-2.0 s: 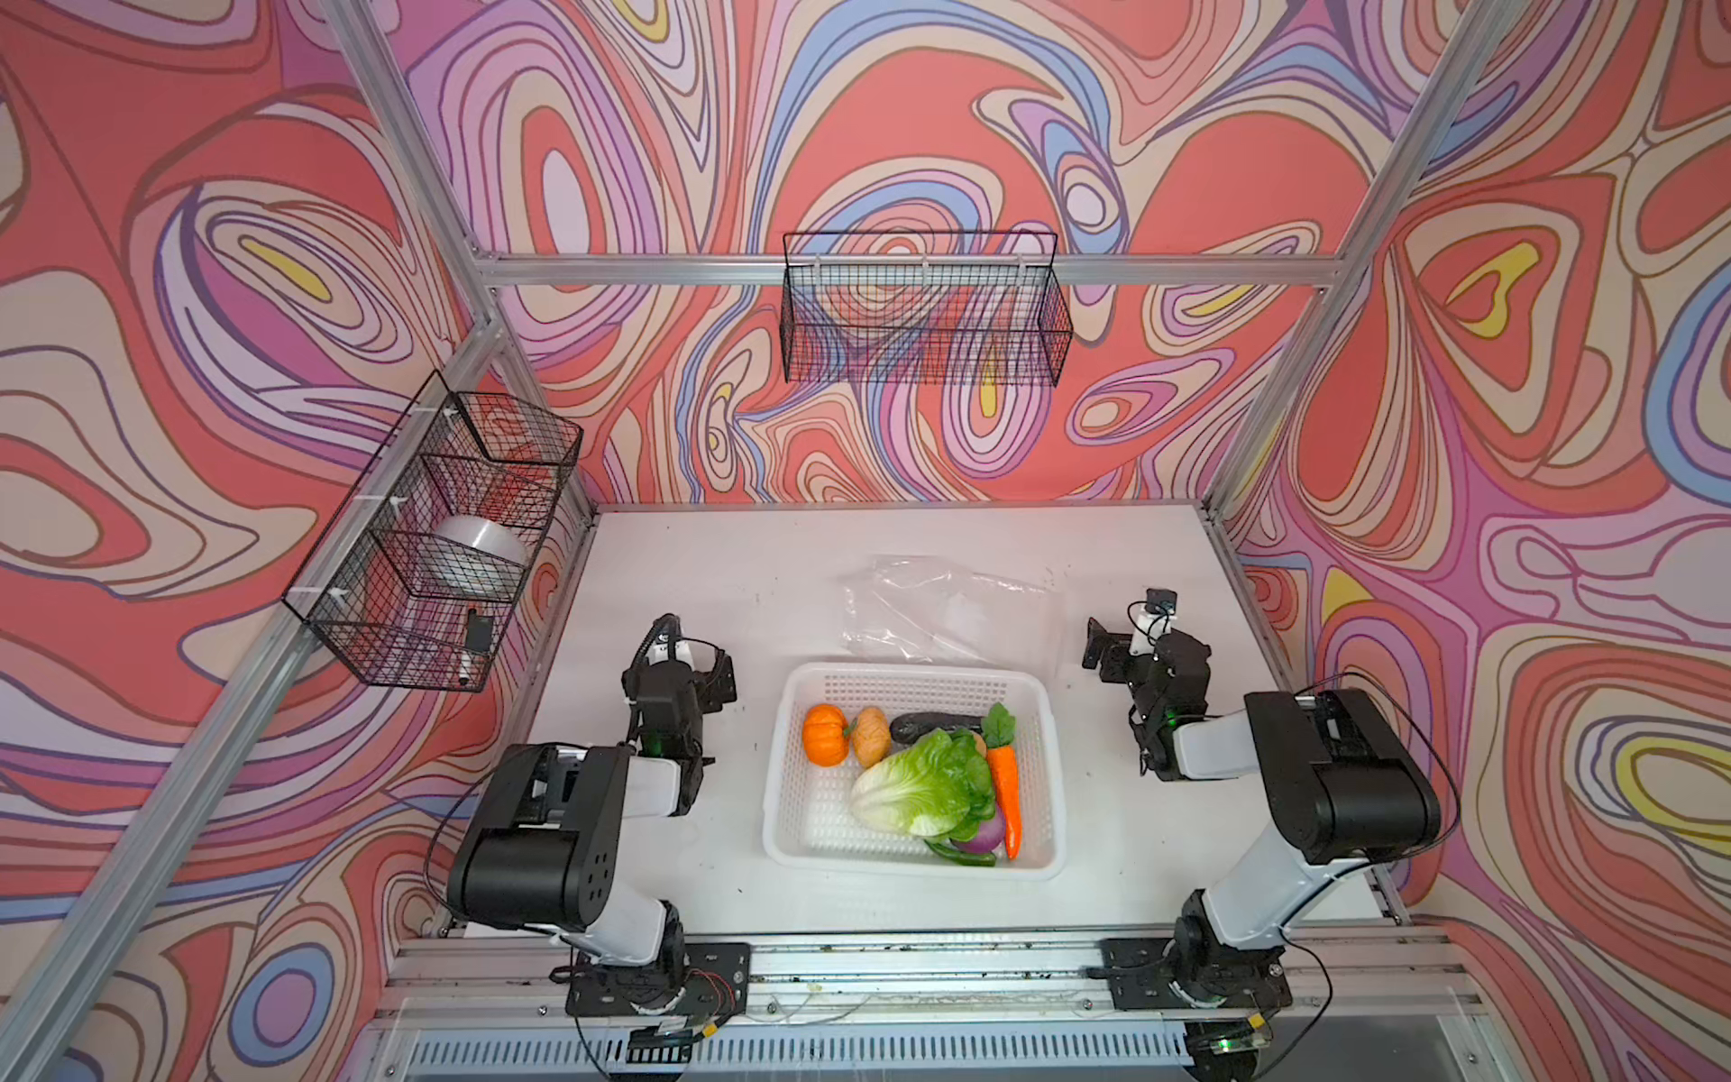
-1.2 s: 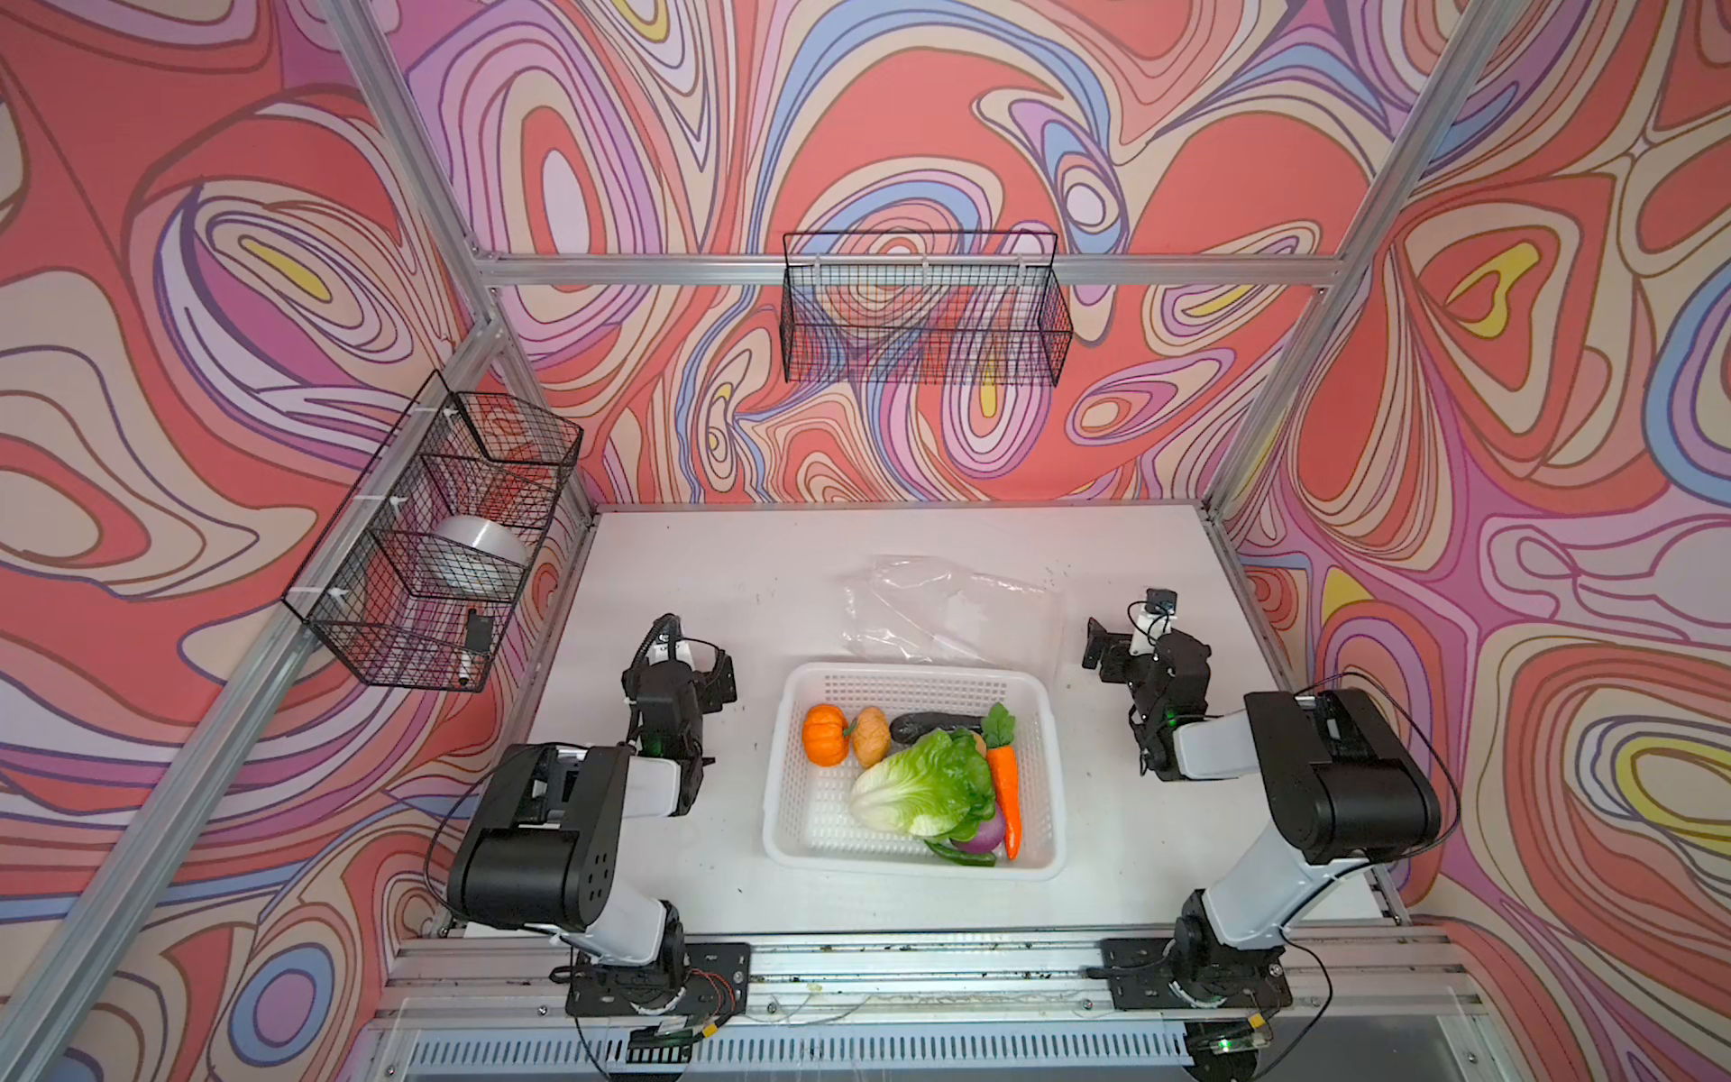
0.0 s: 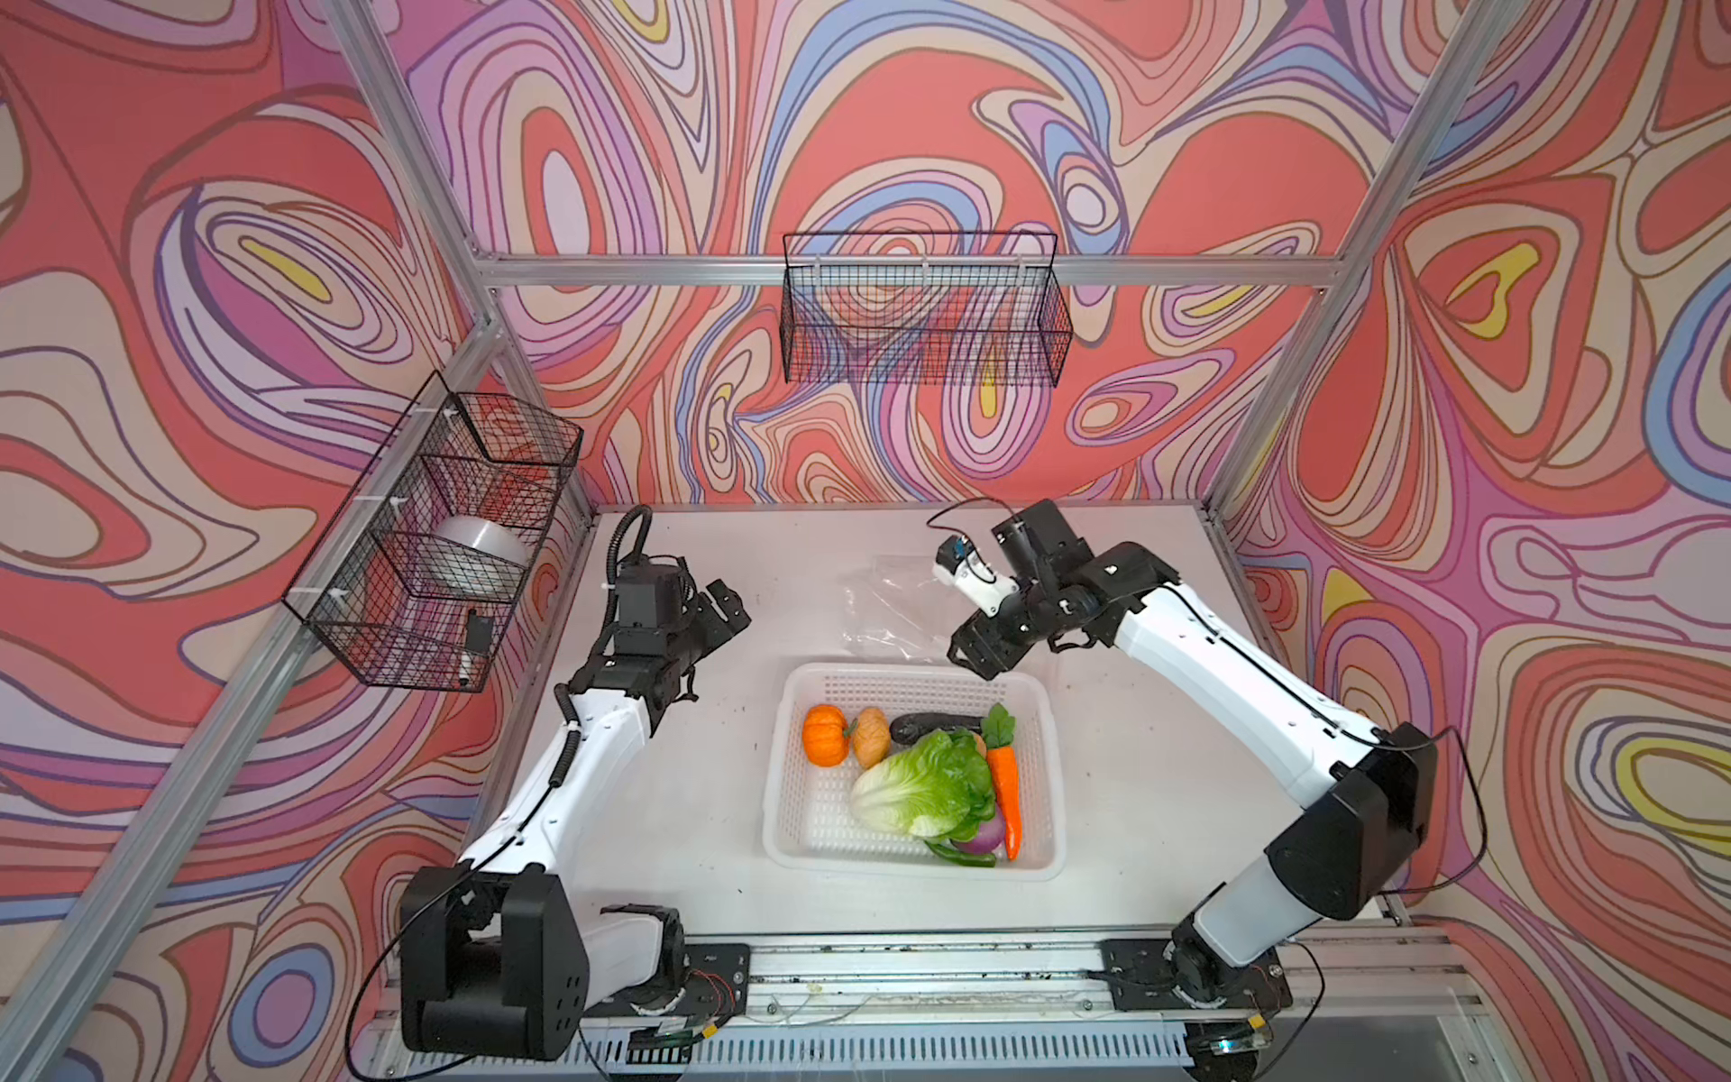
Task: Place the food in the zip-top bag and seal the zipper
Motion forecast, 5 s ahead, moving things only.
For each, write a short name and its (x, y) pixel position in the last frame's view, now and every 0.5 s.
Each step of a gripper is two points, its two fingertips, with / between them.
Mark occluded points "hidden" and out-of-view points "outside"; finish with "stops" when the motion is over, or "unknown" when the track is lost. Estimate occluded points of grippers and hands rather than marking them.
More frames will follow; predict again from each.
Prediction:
white plastic basket: (914, 766) (914, 766) (882, 760) (831, 697) (848, 663) (878, 656) stops
clear zip-top bag: (947, 611) (947, 611) (957, 622) (985, 652) (994, 644) (1012, 625) (1014, 622) (1025, 613) (1046, 596) (1059, 586) (1060, 584)
small orange pumpkin: (825, 733) (825, 733) (811, 722) (801, 632) (840, 600) (865, 593) hidden hidden hidden hidden (865, 592)
brown potato: (871, 733) (871, 733) (857, 720) (835, 655) (865, 628) (892, 623) (895, 622) hidden (895, 622) hidden hidden
yellow-orange potato: hidden hidden (944, 752) (853, 714) (871, 688) (907, 678) stops
dark eggplant: (936, 725) (936, 725) (925, 722) (877, 696) (897, 675) (929, 664) stops
green lettuce: (925, 787) (925, 787) (893, 782) (788, 700) (811, 663) (845, 658) stops
orange carrot: (1003, 784) (1003, 784) (976, 795) (862, 779) (867, 745) (904, 734) stops
purple onion: (976, 828) (976, 828) (936, 830) (805, 765) (816, 731) (855, 726) stops
green chili pepper: (960, 855) (960, 855) (917, 857) (789, 791) (794, 750) (833, 745) stops
robot's left gripper: (685, 634)/(737, 597) (711, 620)/(754, 578) (695, 635)/(740, 590) (697, 630)/(740, 586) (738, 605)/(783, 570) (841, 567)/(901, 560) (933, 589)/(995, 606) (922, 592)/(985, 611) (970, 574)/(1025, 597) (1007, 576)/(1053, 602) (1012, 590)/(1034, 602)
robot's right gripper: (954, 657)/(988, 623) (944, 686)/(968, 654) (928, 679)/(935, 670) (903, 660)/(909, 658) (922, 650)/(943, 649) (1060, 603)/(1088, 623) (1055, 668)/(1078, 696) (1053, 662)/(1053, 662) (1076, 557)/(1076, 557) (1023, 565)/(1024, 565) (1021, 571)/(1022, 571)

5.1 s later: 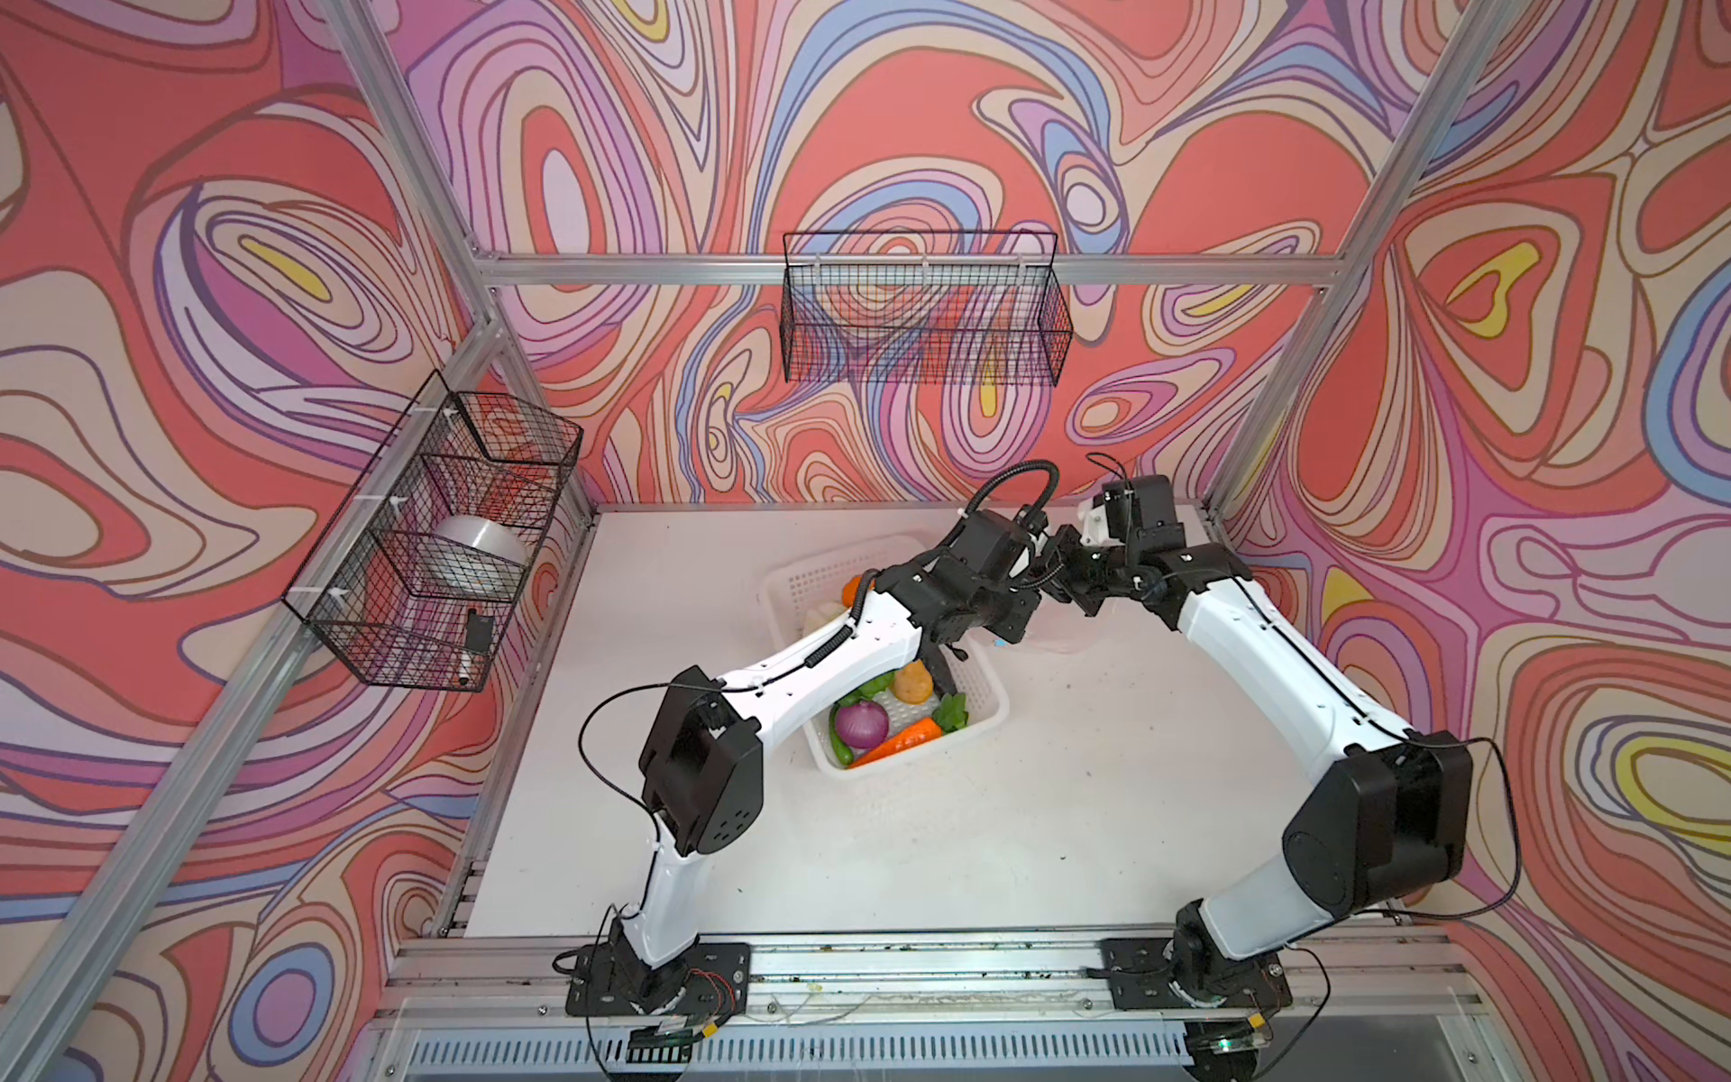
clear zip-top bag: (1060, 584) (1055, 576) (1009, 501) (1026, 536) (1028, 537) (1049, 549) (1077, 563) (1062, 585) (1051, 598) (1061, 617) (1076, 640)
robot's left gripper: (1013, 591)/(1034, 603) (1019, 585)/(1021, 586) (980, 527)/(981, 527) (982, 552)/(984, 551) (985, 550)/(986, 549) (994, 563)/(995, 562) (1051, 562)/(1052, 561) (1011, 632)/(1028, 624) (901, 612)/(946, 598) (782, 715)/(836, 706) (775, 721)/(819, 714)
robot's right gripper: (1022, 571)/(1022, 571) (1017, 545)/(1039, 570) (1078, 508)/(1105, 535) (1054, 538)/(1076, 560) (1073, 542)/(1103, 566) (1077, 565)/(1078, 565) (1164, 504)/(1164, 504) (1048, 571)/(1049, 571) (1011, 574)/(1011, 574) (1029, 601)/(1030, 601) (1039, 621)/(1039, 621)

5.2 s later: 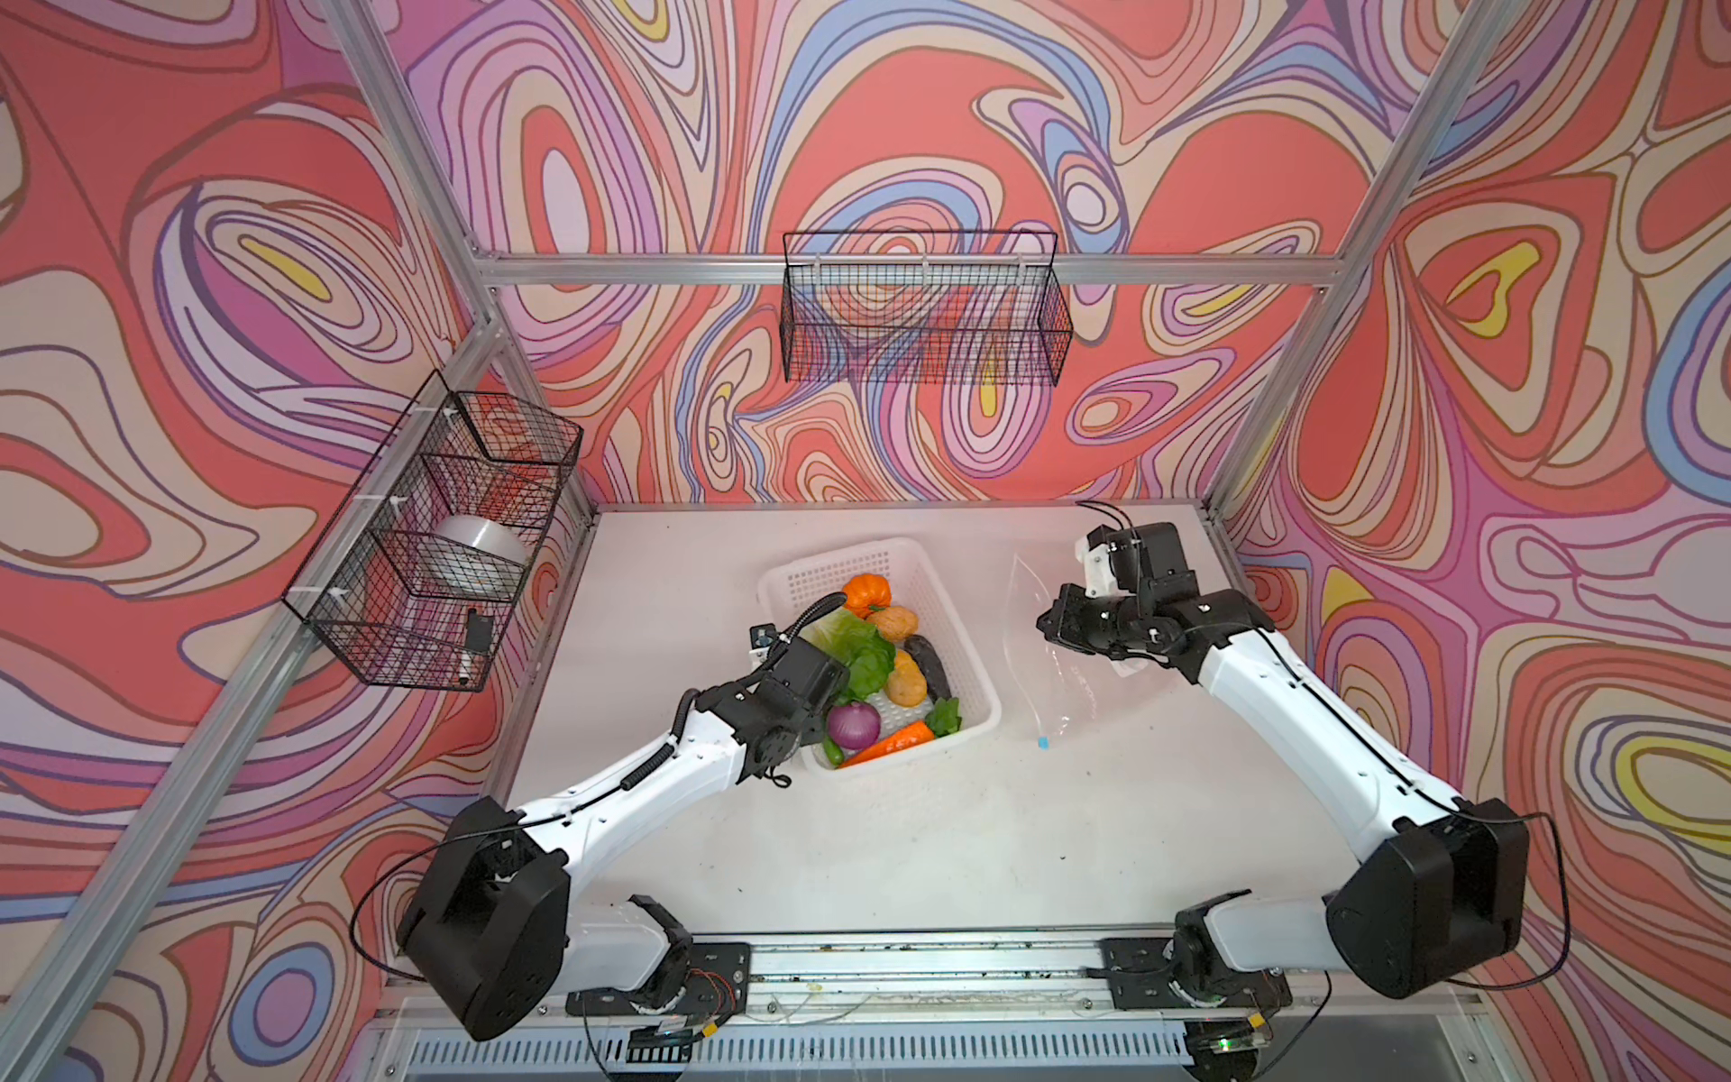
white plastic basket: (876, 655) (830, 674) stops
clear zip-top bag: (1082, 649) (1079, 671) (1064, 676) (1062, 682) (1066, 684) (1067, 684) (1069, 684) (1071, 684) (1068, 684) (1063, 684) (1048, 674)
brown potato: (893, 622) (865, 652) (865, 652) hidden hidden hidden hidden hidden (871, 646) hidden hidden
yellow-orange potato: (903, 679) (855, 709) hidden hidden (857, 714) (860, 715) (863, 717) (863, 717) hidden (969, 692) (994, 675)
dark eggplant: (928, 665) (887, 706) stops
green lettuce: (847, 655) (806, 671) hidden (798, 671) (795, 665) stops
orange carrot: (901, 736) (836, 768) stops
purple onion: (852, 725) (790, 741) (790, 741) hidden (790, 741) (791, 741) (792, 741) (792, 741) (792, 741) hidden hidden
green chili pepper: (830, 744) (763, 757) hidden hidden (763, 757) (764, 757) (765, 757) (765, 757) (765, 757) hidden hidden
robot's left gripper: (761, 718)/(802, 710) (692, 726)/(736, 714) (759, 689)/(812, 676) (871, 702)/(922, 699) (843, 694)/(894, 693) (838, 700)/(878, 700) (835, 699)/(876, 699) (842, 700)/(869, 700) (851, 679)/(880, 677) (959, 683)/(984, 688) (985, 664)/(1011, 675)
robot's right gripper: (1040, 624)/(1040, 624) (1028, 642)/(1029, 642) (1010, 644)/(1010, 645) (1015, 653)/(1016, 653) (1019, 655)/(1019, 655) (1020, 656)/(1020, 656) (1024, 658)/(1024, 658) (1026, 657)/(1026, 658) (1025, 654)/(1026, 654) (1020, 651)/(1020, 651) (1020, 640)/(1020, 640)

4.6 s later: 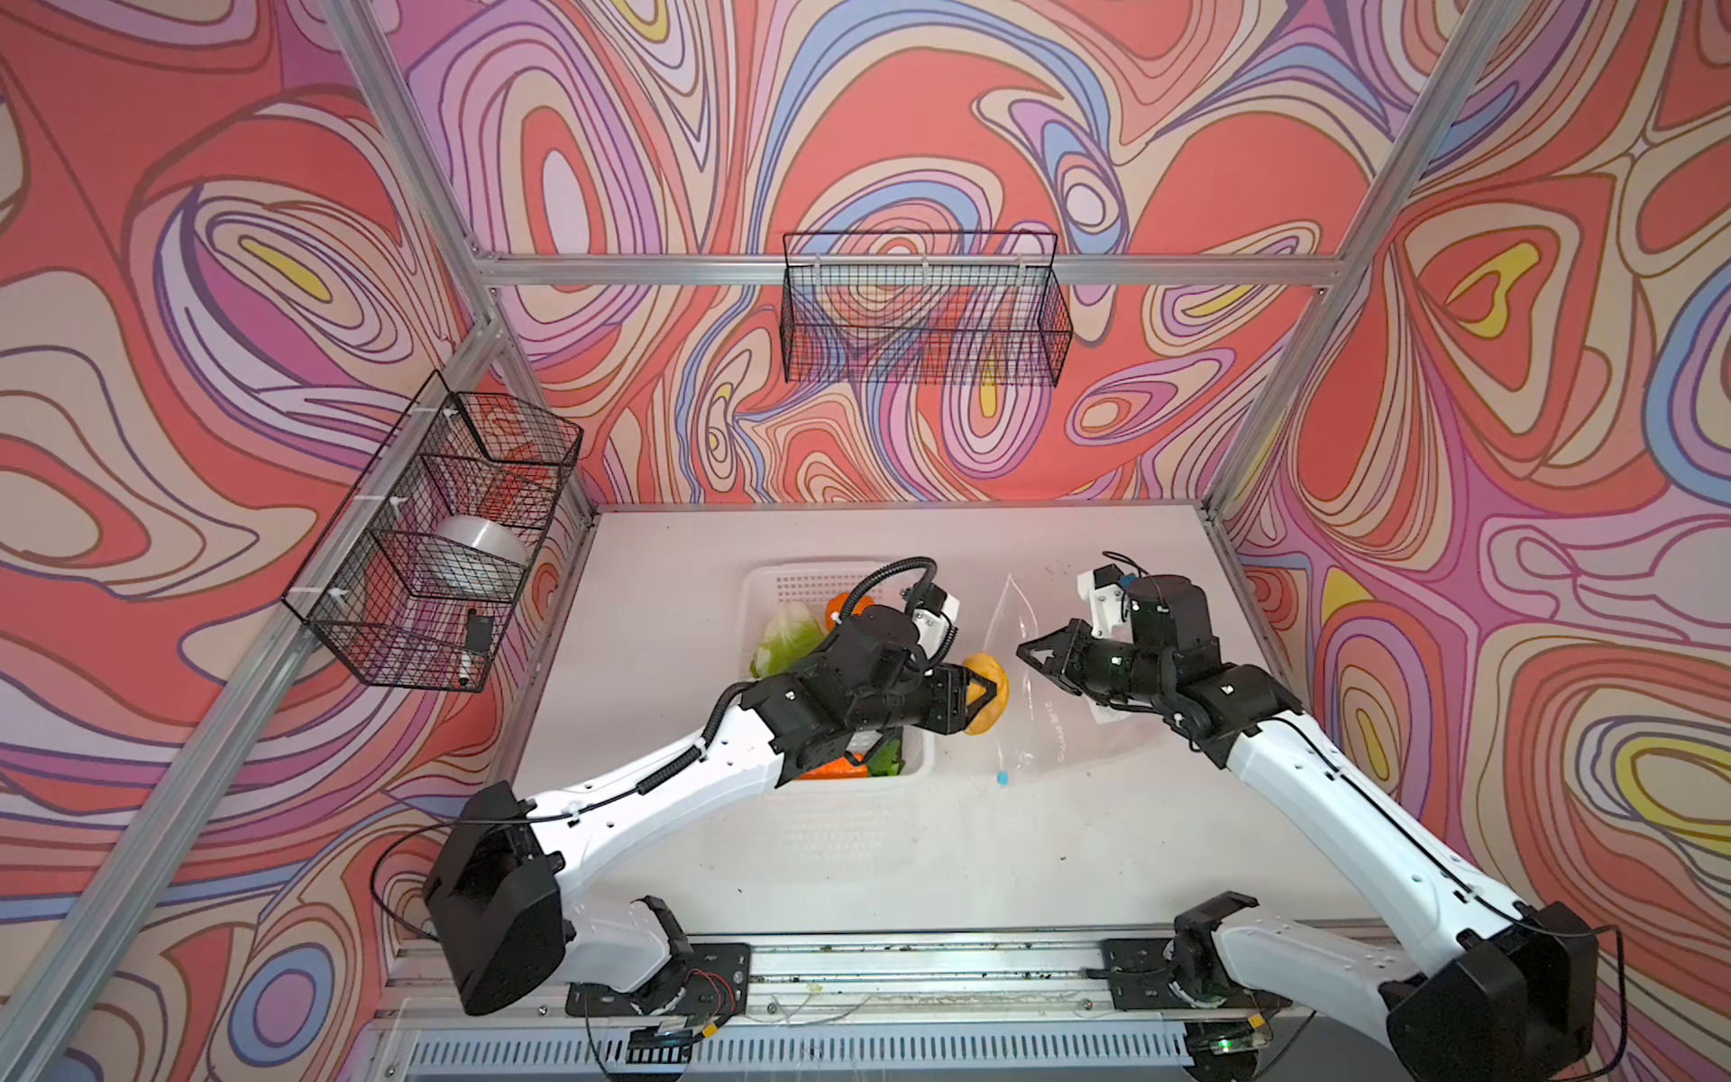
clear zip-top bag: (1063, 684) (1046, 674) (1043, 679) (1050, 679) (1056, 681) (1057, 680) (1048, 666) (1034, 650) (1021, 634) stops
yellow-orange potato: (982, 692) (994, 673) (978, 673) (975, 702) (1004, 722) (1020, 726) (1023, 710) (1043, 690) (1062, 669) stops
robot's left gripper: (970, 685)/(995, 691) (983, 661)/(1009, 671) (957, 657)/(986, 664) (953, 706)/(985, 712) (945, 696)/(998, 705) (944, 690)/(1001, 699) (865, 637)/(927, 639) (850, 662)/(902, 662) (862, 692)/(900, 692) (864, 701)/(902, 701) (869, 704)/(891, 705)
robot's right gripper: (1020, 650)/(1020, 650) (1019, 641)/(1019, 641) (1017, 647)/(1017, 647) (1013, 635)/(1013, 635) (1004, 645)/(1005, 645) (1007, 648)/(1007, 648) (1010, 607)/(1010, 608) (996, 588)/(996, 589) (1007, 597)/(1008, 598) stops

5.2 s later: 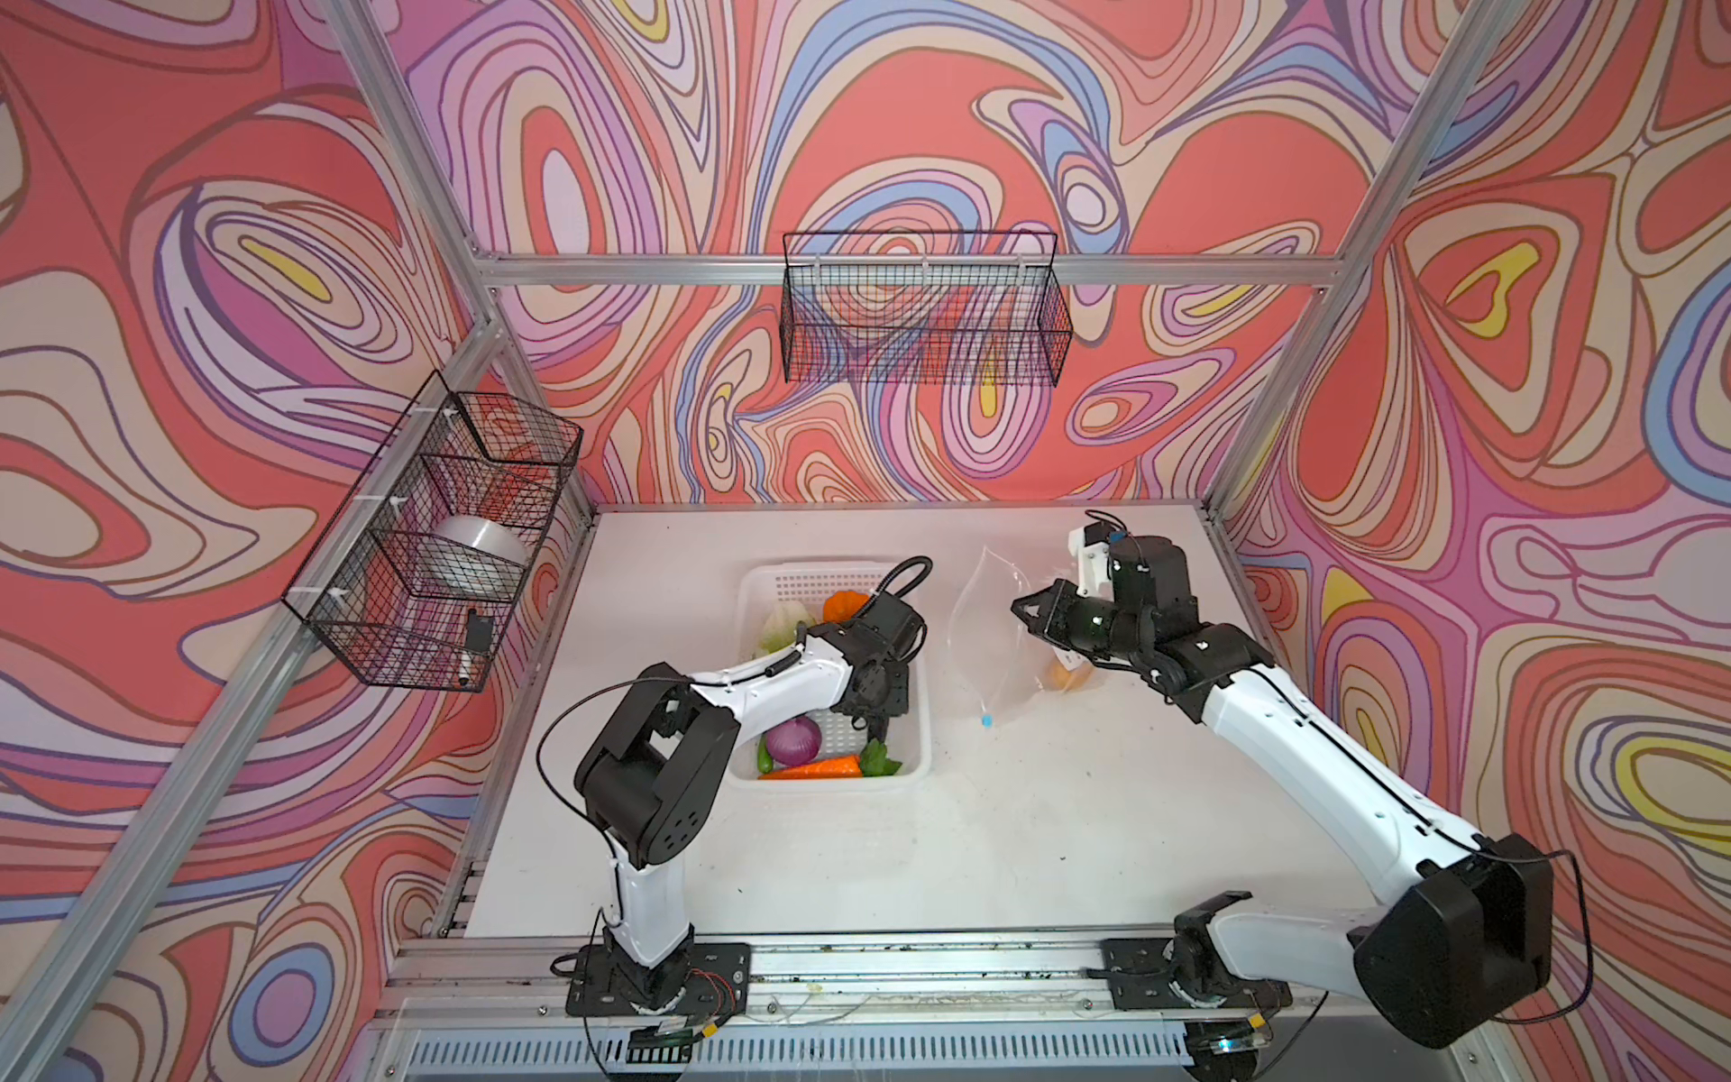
clear zip-top bag: (1025, 638) (1025, 641) (1025, 643) (1022, 649) (1013, 652) (1004, 652) (995, 648) (982, 638) (984, 633) stops
yellow-orange potato: (1066, 668) (1066, 668) (1062, 670) (1049, 679) (1043, 688) (1033, 692) (1017, 692) (995, 690) stops
dark eggplant: (879, 703) (891, 673) (934, 639) (976, 630) (974, 631) (974, 658) stops
robot's left gripper: (869, 699)/(892, 699) (871, 649)/(896, 648) (952, 638)/(974, 643) (978, 615)/(1000, 621) (972, 607)/(995, 608) (949, 633)/(993, 633) (935, 633)/(982, 634) (937, 635)/(986, 637) (963, 619)/(1004, 628) (868, 600)/(914, 614) (872, 632)/(907, 660)

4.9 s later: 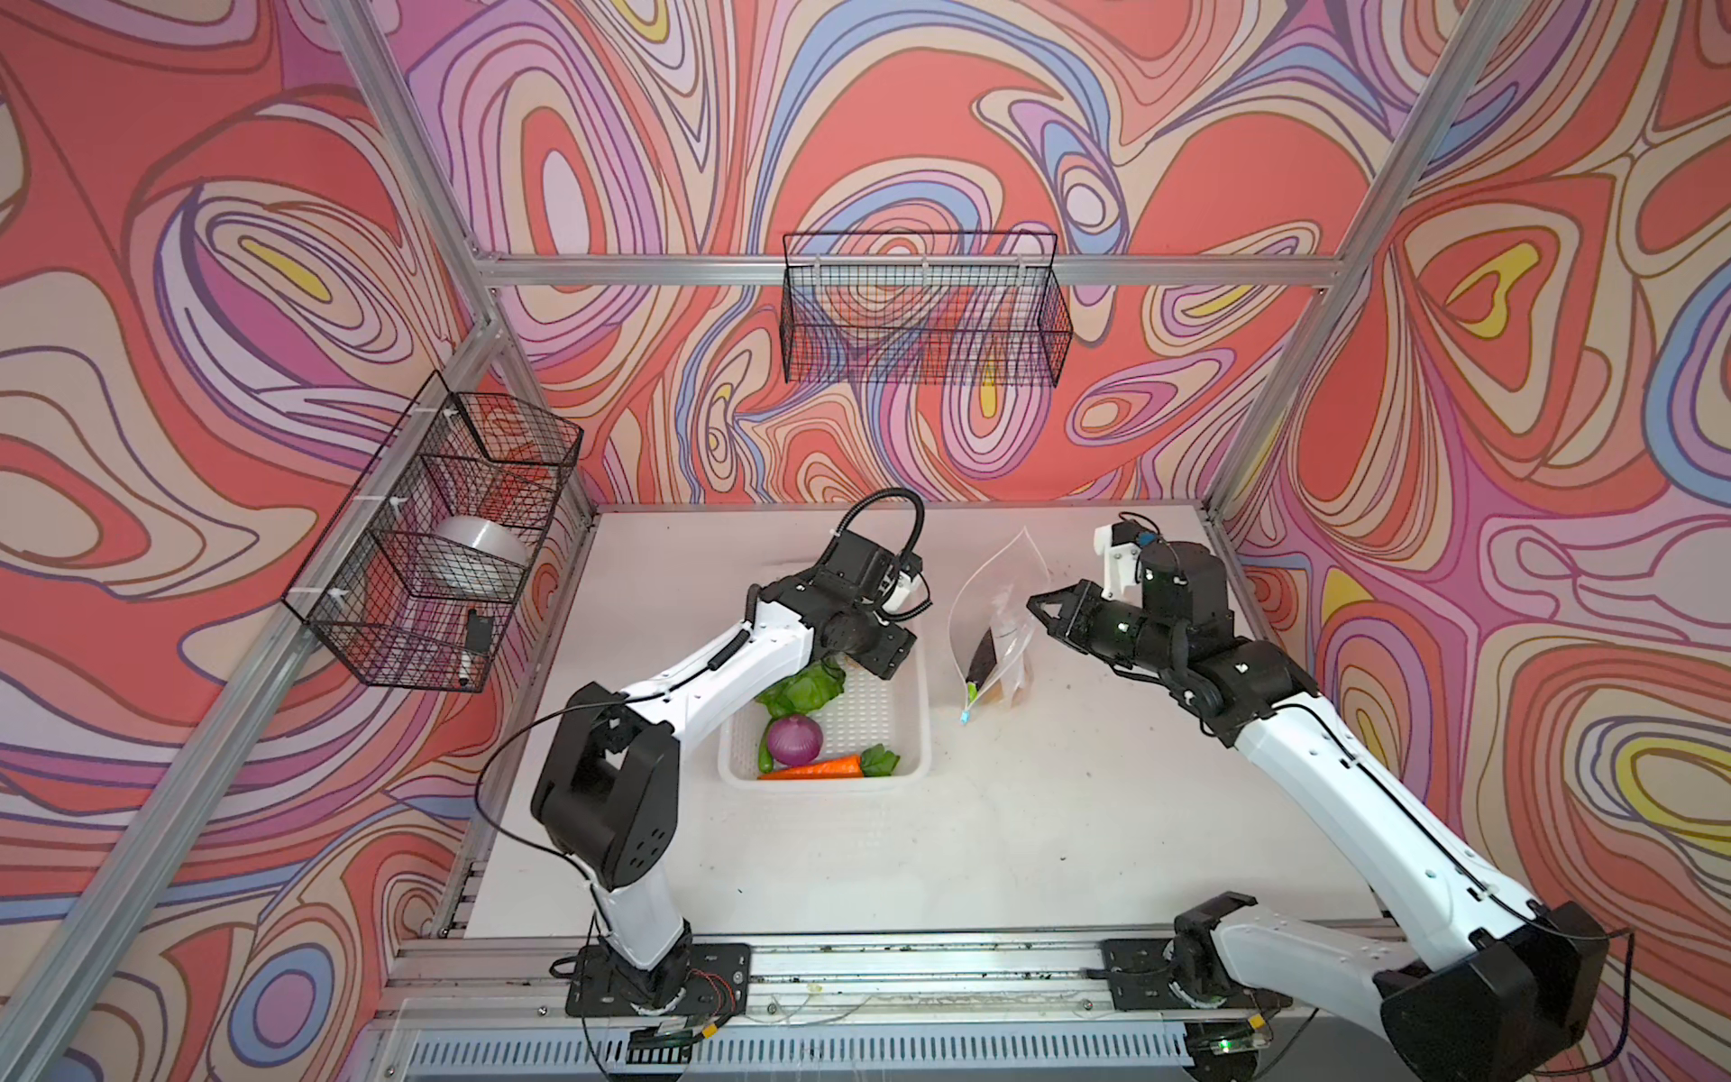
brown potato: hidden hidden hidden hidden (860, 638) hidden (884, 584) (978, 610) (993, 614) (986, 638) (984, 660)
robot's left gripper: (870, 627)/(907, 654) (865, 633)/(896, 665) (865, 629)/(894, 662) (872, 636)/(891, 657) (865, 621)/(888, 642) (854, 600)/(884, 616) (869, 576)/(902, 585) (971, 592)/(998, 598) (986, 597)/(1014, 602) (972, 616)/(1003, 622) (951, 639)/(985, 647)

